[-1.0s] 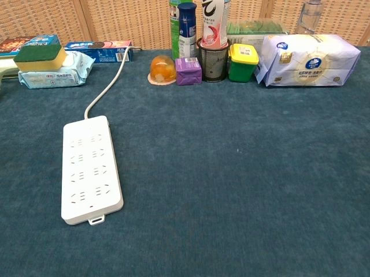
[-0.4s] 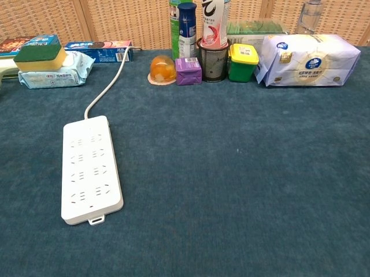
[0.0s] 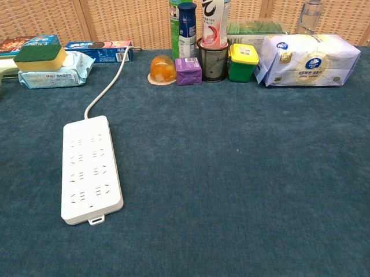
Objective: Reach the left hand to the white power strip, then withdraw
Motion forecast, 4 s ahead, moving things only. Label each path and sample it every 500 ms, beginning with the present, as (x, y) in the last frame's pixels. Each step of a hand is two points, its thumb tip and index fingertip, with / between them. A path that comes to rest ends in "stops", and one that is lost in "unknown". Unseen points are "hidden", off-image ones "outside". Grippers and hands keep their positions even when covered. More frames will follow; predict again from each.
left robot hand: outside outside (39, 120)/(63, 110) (60, 131)/(81, 123) (67, 136)/(87, 129) (66, 136)/(86, 129) (62, 131)/(82, 122) (48, 107)/(66, 91) outside

